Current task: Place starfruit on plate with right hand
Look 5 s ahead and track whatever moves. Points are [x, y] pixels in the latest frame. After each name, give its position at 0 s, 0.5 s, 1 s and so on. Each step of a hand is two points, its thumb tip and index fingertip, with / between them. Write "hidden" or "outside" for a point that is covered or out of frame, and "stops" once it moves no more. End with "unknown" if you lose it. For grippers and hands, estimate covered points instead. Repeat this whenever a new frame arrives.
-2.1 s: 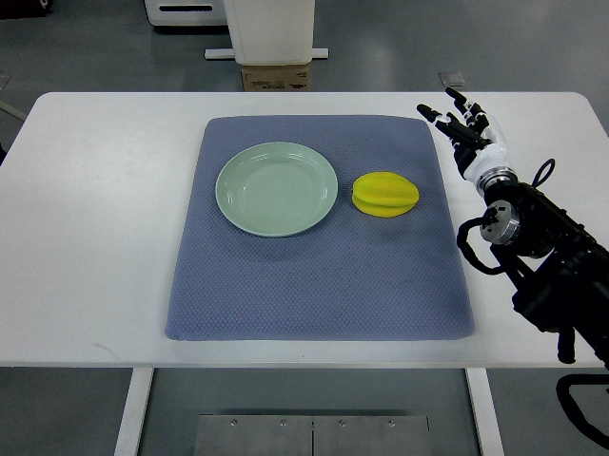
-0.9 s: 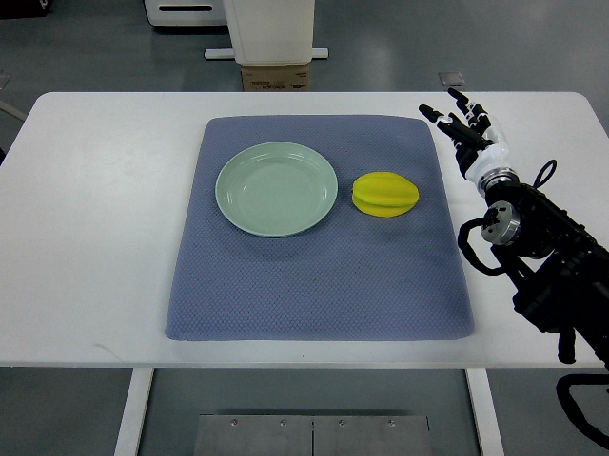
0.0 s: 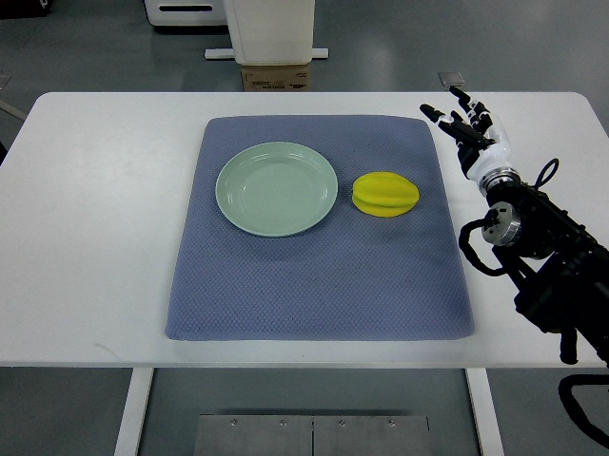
yellow starfruit: [385, 195] [385, 195] [385, 195] [385, 195] [385, 195] [385, 195] [385, 195] [385, 195] [385, 195] [384, 193] [380, 182]
black and white robot hand: [422, 107]/[451, 88] [403, 112]/[429, 84] [384, 116]/[406, 79] [356, 152]/[363, 102] [354, 191]/[348, 140] [361, 206]/[349, 155] [365, 216]/[350, 167] [373, 214]/[360, 166] [375, 212]/[363, 168] [372, 210]/[359, 172] [366, 192]/[357, 161]

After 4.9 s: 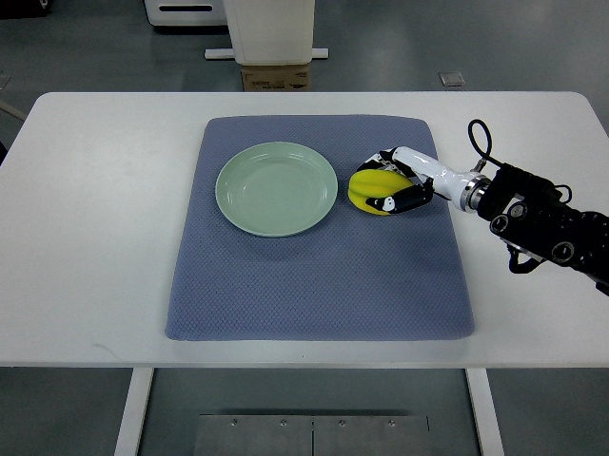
yellow starfruit: [382, 192] [355, 152] [308, 118] [274, 143] [283, 177] [301, 185] [303, 190] [301, 193] stops
black and white robot hand: [367, 201]/[358, 171] [342, 162]/[332, 129] [293, 128]/[283, 92] [260, 153]/[249, 117] [270, 187]/[261, 153] [286, 194]/[279, 163] [289, 200]/[280, 162] [288, 206]/[277, 158] [289, 178]/[283, 127] [332, 131]/[344, 89] [373, 92]/[399, 61]

